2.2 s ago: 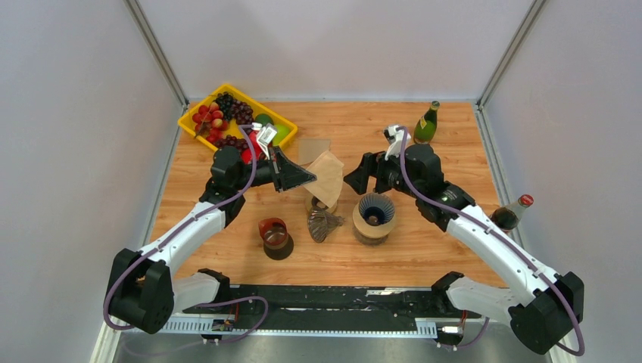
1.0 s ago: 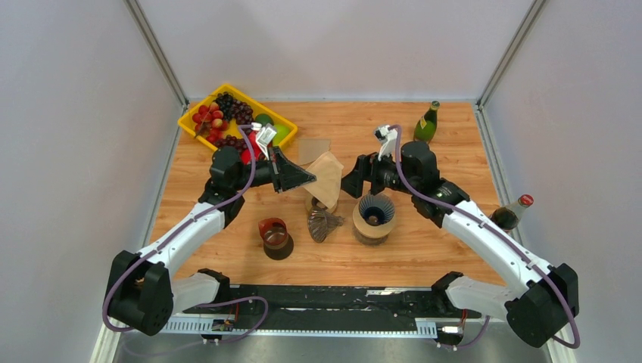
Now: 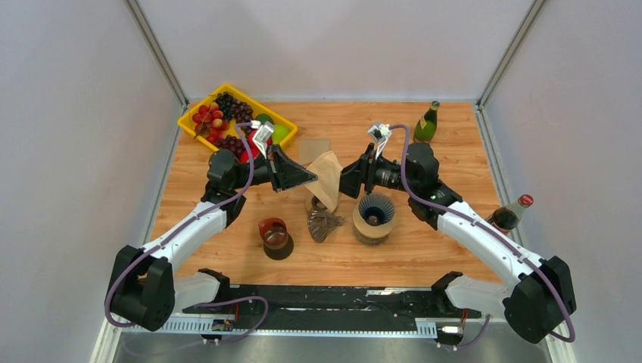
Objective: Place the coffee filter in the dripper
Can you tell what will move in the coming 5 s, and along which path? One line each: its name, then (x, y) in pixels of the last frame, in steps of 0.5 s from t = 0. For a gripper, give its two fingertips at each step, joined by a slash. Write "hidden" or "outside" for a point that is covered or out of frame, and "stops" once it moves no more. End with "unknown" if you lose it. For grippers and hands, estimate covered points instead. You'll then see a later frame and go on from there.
brown paper coffee filter: (325, 180) (325, 180) (326, 180) (329, 175) (330, 169) (332, 170) (330, 169) (331, 166) (332, 167) (330, 172) (330, 174)
robot's left gripper: (317, 176)/(317, 176) (317, 176)/(317, 176) (317, 176)/(317, 176) (304, 167)/(319, 176) (307, 166)/(330, 177) (312, 167)/(337, 178) (298, 162)/(326, 170) (300, 159)/(328, 166) (302, 160)/(330, 167) (298, 155)/(327, 159) (303, 157)/(329, 161)
robot's right gripper: (328, 183)/(336, 174) (328, 178)/(331, 173) (329, 174)/(329, 174) (336, 164)/(337, 164) (336, 163)/(336, 163) (333, 166)/(334, 166) stops

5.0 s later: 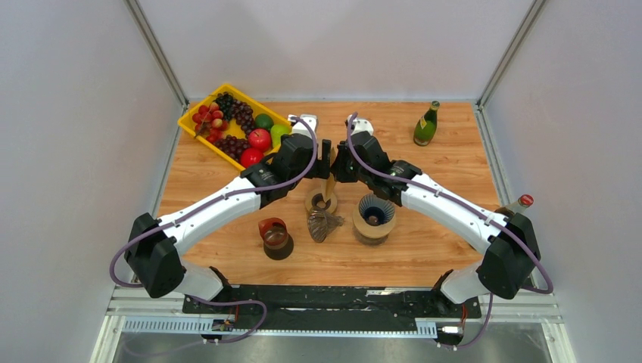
brown paper coffee filter: (330, 173) (327, 176) (330, 174) (339, 173) (341, 173) (340, 172) (339, 172) (336, 176) (336, 172) (340, 169) (348, 171)
robot's left gripper: (303, 158)/(329, 161) (313, 162)/(315, 163) (310, 164)/(312, 165) (298, 168)/(321, 177) (309, 162)/(336, 171) (312, 165)/(338, 171) (312, 166)/(337, 170) (313, 164)/(336, 167) (315, 164)/(331, 166) (313, 165)/(329, 168) (325, 168)/(347, 178)
robot's right gripper: (332, 169)/(332, 169) (335, 167)/(335, 167) (344, 164)/(344, 164) (345, 165)/(345, 165) (345, 165)/(345, 164) (342, 165)/(342, 165) (340, 167)/(340, 167) (337, 170)/(337, 170) (343, 169)/(344, 169) (350, 169)/(351, 169) (356, 167)/(356, 167)

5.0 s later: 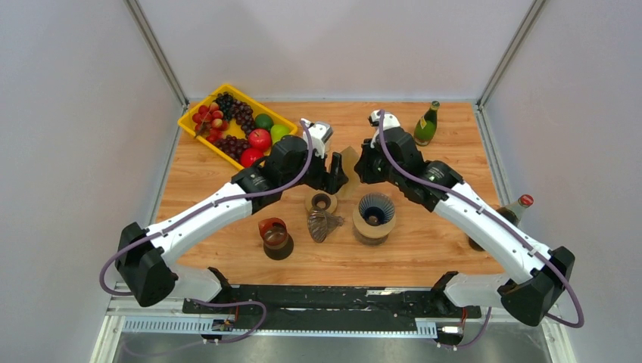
brown paper coffee filter: (349, 171) (364, 188) (372, 200) (373, 203) (373, 204) (373, 204) (375, 205) (375, 206) stops
robot's left gripper: (326, 168)/(348, 179) (338, 180)/(353, 200) (336, 177)/(355, 193) (323, 166)/(343, 177) (322, 166)/(343, 177) (320, 166)/(341, 176) (314, 163)/(336, 172) stops
robot's right gripper: (356, 167)/(357, 167) (380, 187)/(381, 187) (385, 202)/(386, 202) (383, 208)/(385, 208) (380, 205)/(391, 204) (381, 187)/(390, 186) (374, 201)/(377, 201) (374, 211)/(378, 210) (375, 218)/(378, 217) stops

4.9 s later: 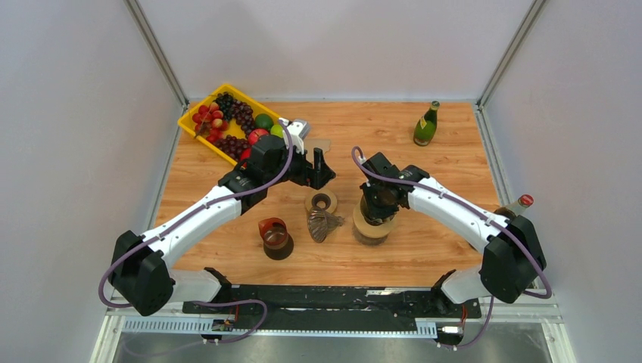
wooden ring holder: (321, 202) (321, 202) (321, 202) (321, 202) (321, 202) (321, 202) (321, 202) (321, 202) (321, 200) (322, 198) (327, 167)
robot's left gripper: (312, 165)/(334, 173) (311, 165)/(334, 174) (309, 167)/(332, 175) (309, 166)/(332, 174) (295, 163)/(320, 167) (237, 169)/(262, 158) stops
robot's right gripper: (371, 219)/(374, 219) (369, 219)/(373, 218) (369, 213)/(376, 211) (368, 203)/(381, 200) (361, 175)/(393, 171) (321, 166)/(348, 155) (317, 185)/(338, 168) (323, 200)/(338, 184) (325, 200)/(331, 193) (327, 197)/(333, 192) (336, 165)/(343, 162)

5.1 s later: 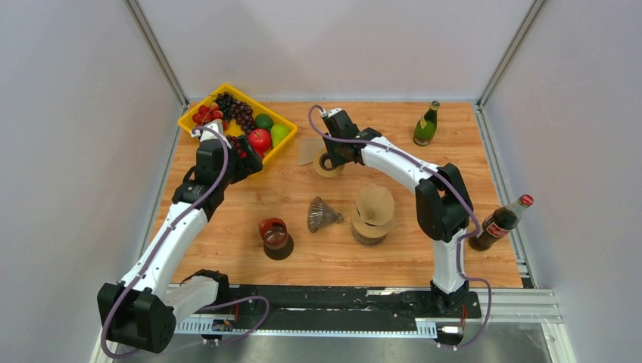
wooden ring holder: (328, 162) (327, 136) (304, 157) (276, 207) (271, 227) stops
robot's left gripper: (235, 168)/(260, 157) (234, 170)/(258, 159) (222, 173)/(247, 160) (209, 178)/(234, 162) stops
robot's right gripper: (336, 160)/(344, 157) (334, 133)/(342, 131) (301, 166)/(309, 162) (282, 205)/(288, 201) (277, 223)/(283, 217) (277, 222)/(285, 216) (273, 227)/(286, 216) (277, 210)/(296, 196) (303, 188)/(328, 180) (314, 199)/(333, 192) (322, 202)/(334, 197)

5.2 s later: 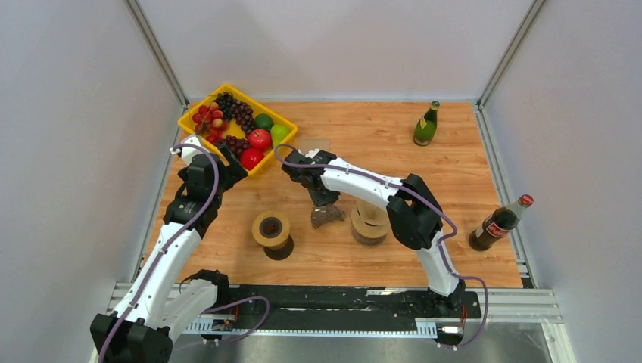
clear ribbed glass dripper: (325, 214) (320, 205) (311, 187) (303, 172) (292, 177) (282, 198) (276, 208) (269, 217) (266, 215) (266, 220) (267, 223)
robot's left gripper: (213, 178)/(238, 163) (212, 178)/(237, 162) (217, 177)/(242, 163) (227, 173)/(252, 162) (246, 173)/(268, 167) (241, 184)/(263, 180) (241, 194)/(264, 191) (244, 205)/(263, 202) (250, 218)/(264, 215) (251, 222)/(264, 219) (250, 224)/(260, 222)
robot's right gripper: (329, 202)/(333, 200) (330, 196)/(332, 196) (324, 180)/(326, 179) (316, 156)/(319, 155) (296, 165)/(298, 164) (284, 190)/(286, 189) (274, 199)/(275, 198) (269, 204)/(271, 202) (265, 203)/(267, 202) (264, 205)/(265, 204) (267, 213)/(269, 212)

